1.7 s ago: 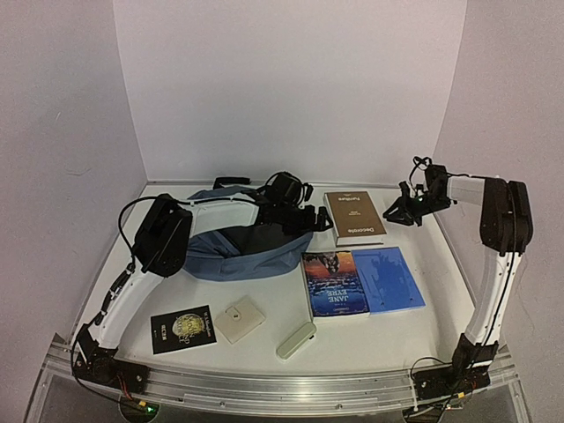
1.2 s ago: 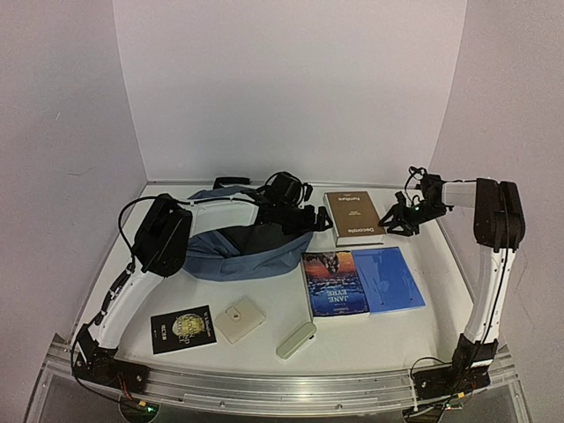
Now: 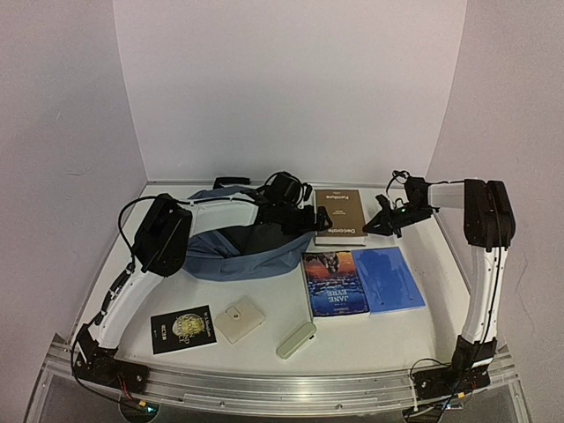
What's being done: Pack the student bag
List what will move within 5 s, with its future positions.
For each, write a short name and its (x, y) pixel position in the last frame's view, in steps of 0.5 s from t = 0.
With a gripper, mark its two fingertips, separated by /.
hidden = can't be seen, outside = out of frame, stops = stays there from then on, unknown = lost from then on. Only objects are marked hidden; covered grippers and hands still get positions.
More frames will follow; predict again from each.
brown and white Decorate Furniture book: (339, 217) (347, 184) (329, 176) (310, 170) (308, 165) (298, 163) (298, 164) (311, 189) (320, 235) (325, 237) (324, 229)
robot's left gripper: (304, 229)/(330, 225) (285, 207)/(311, 201) (289, 195)/(308, 182) (285, 189)/(297, 178) (280, 181)/(287, 173) (289, 172)/(291, 167) (273, 163)/(282, 167) (288, 217)/(288, 229) (310, 230)/(306, 238) (315, 234)/(311, 241) (313, 227)/(307, 240)
robot's right gripper: (366, 229)/(366, 229) (373, 196)/(373, 196) (359, 185)/(359, 185) (347, 187)/(347, 187) (345, 188)/(345, 188) (339, 190)/(339, 190) (351, 164)/(359, 182) (357, 163)/(367, 181) (339, 197)/(349, 208) (342, 230)/(344, 233) (341, 216)/(340, 217)

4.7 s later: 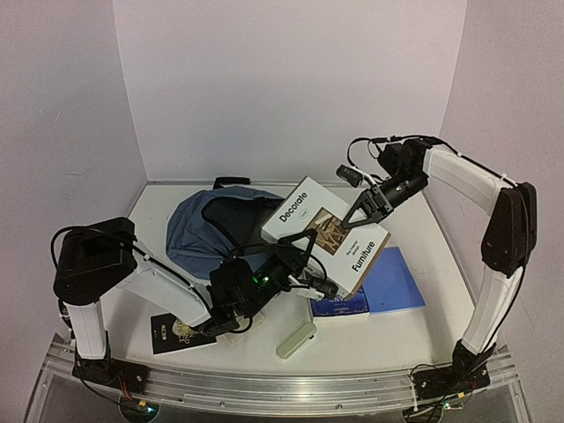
brown and white Decorate Furniture book: (325, 237) (323, 226) (328, 195) (332, 164) (335, 137) (317, 127) (309, 128) (304, 139) (299, 157) (287, 205) (282, 242)
robot's left gripper: (313, 231)/(310, 239) (313, 225)/(306, 239) (307, 219)/(302, 238) (208, 129)/(247, 147) (228, 170)/(245, 151) (261, 167)/(264, 144) (277, 161)/(275, 140) (284, 160)/(282, 147) (281, 180)/(282, 172) (258, 223)/(262, 220) (250, 252)/(254, 250)
robot's right gripper: (343, 226)/(343, 228) (341, 204)/(339, 207) (351, 173)/(352, 181) (347, 150)/(351, 160) (351, 128)/(353, 140) (336, 118)/(337, 130) (328, 121)/(328, 133) (318, 131)/(319, 143) (321, 147)/(324, 169) (372, 163)/(376, 183) (372, 190)/(375, 189)

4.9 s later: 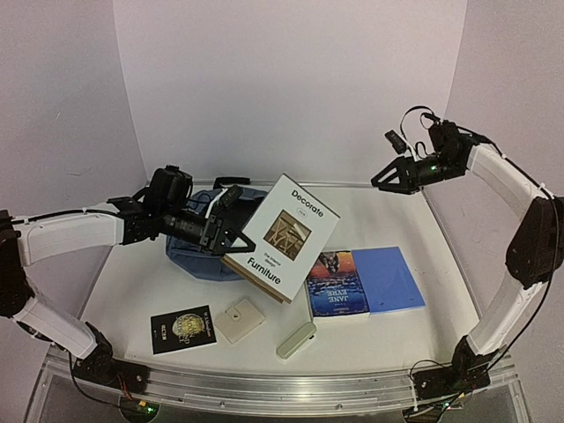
brown and white Decorate Furniture book: (280, 239) (292, 260) (301, 279) (300, 279) (309, 245) (312, 199) (297, 205) (295, 211) (296, 213) (298, 215) (296, 219)
robot's left gripper: (250, 249)/(254, 247) (264, 285)/(266, 287) (263, 279)/(263, 282) (262, 282)/(262, 286) (226, 233)/(238, 238) (174, 208)/(201, 201) (191, 208)/(217, 203) (241, 207)/(257, 210) (242, 230)/(255, 235) (240, 236)/(247, 239) (242, 232)/(242, 233)
robot's right gripper: (372, 184)/(378, 187) (350, 230)/(342, 221) (338, 258)/(328, 251) (330, 265)/(325, 262) (336, 234)/(334, 235) (333, 189)/(338, 195) (309, 202)/(316, 208) (311, 214)/(319, 219) stops

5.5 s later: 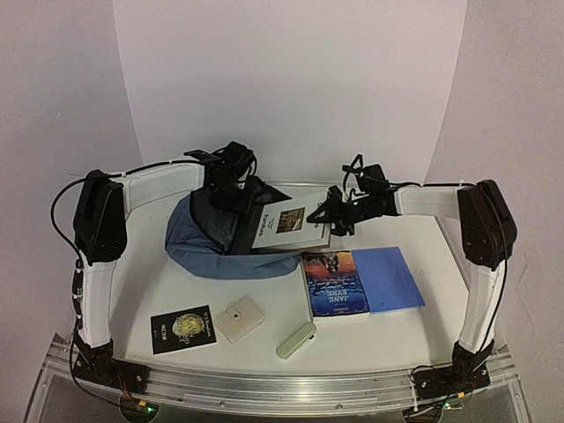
brown and white Decorate Furniture book: (294, 223) (263, 219) (248, 223) (240, 224) (233, 221) (226, 224) (213, 226) stops
blue backpack: (237, 230) (244, 229) (248, 229) (248, 230) (247, 230) (239, 231) (226, 232) stops
robot's left gripper: (240, 209)/(240, 209) (245, 204)/(246, 204) (248, 201)/(248, 201) (245, 202)/(245, 202) (244, 202)/(244, 202) (236, 205)/(237, 205) (221, 216)/(239, 210) (222, 197)/(245, 189) (225, 208)/(250, 205) (271, 240)/(295, 244) (289, 272)/(311, 273)
robot's right gripper: (308, 221)/(315, 228) (282, 216)/(287, 225) (255, 213)/(265, 231) (273, 221)/(286, 235) (254, 214)/(266, 232) (269, 198)/(288, 216) (289, 197)/(309, 208) (330, 224)/(350, 230) (337, 243)/(356, 246) (353, 273)/(369, 271) (351, 286)/(366, 285)

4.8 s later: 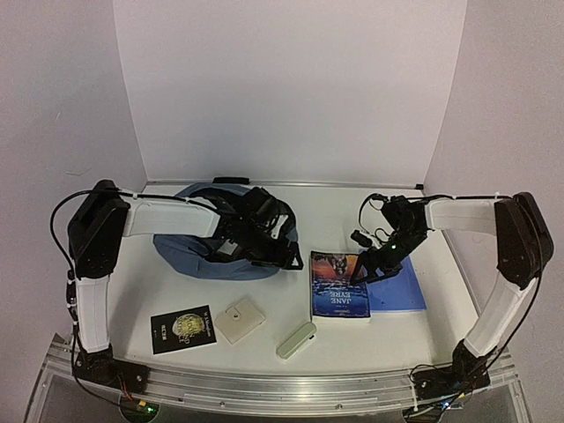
Jane Eyre paperback: (339, 286) (339, 286) (334, 287) (334, 285) (332, 283) (320, 275) (317, 269) (316, 269) (321, 257) (324, 252) (319, 259)
robot's left gripper: (280, 265)/(302, 267) (295, 276)/(315, 277) (308, 278)/(319, 278) (315, 274)/(325, 274) (317, 274)/(317, 274) (308, 261)/(308, 261) (307, 251)/(307, 251) (303, 254)/(303, 254) (280, 227)/(302, 234) (273, 201)/(292, 219) (285, 224)/(294, 239)
robot's right gripper: (352, 282)/(366, 281) (351, 287)/(366, 286) (346, 288)/(360, 290) (346, 288)/(360, 290) (344, 286)/(359, 289) (347, 261)/(360, 264) (334, 268)/(345, 273) (329, 278)/(331, 280) (337, 264)/(340, 264) (344, 255)/(346, 252) (343, 261)/(342, 255)

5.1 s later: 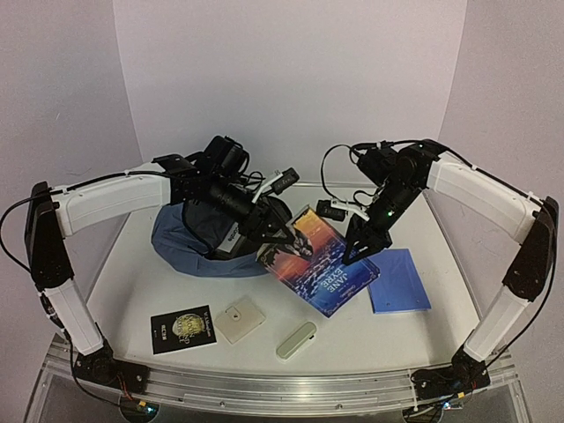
Jane Eyre paperback: (318, 261) (310, 264) (299, 267) (287, 204) (292, 175) (296, 174) (308, 191) (316, 209) stops
robot's left gripper: (289, 232)/(293, 241) (295, 237)/(297, 245) (286, 250)/(288, 252) (262, 190)/(265, 188) (261, 172)/(262, 169) (259, 170)/(261, 164) (222, 181)/(238, 178) (226, 227)/(240, 230) (219, 228)/(233, 234) (227, 232)/(228, 232) (247, 220)/(248, 220)
robot's right gripper: (343, 260)/(342, 254) (343, 257)/(341, 252) (335, 240)/(333, 219) (340, 180)/(347, 185) (326, 177)/(327, 184) (322, 176)/(322, 179) (334, 191)/(336, 195) (334, 207)/(337, 212) (333, 208)/(336, 213) stops

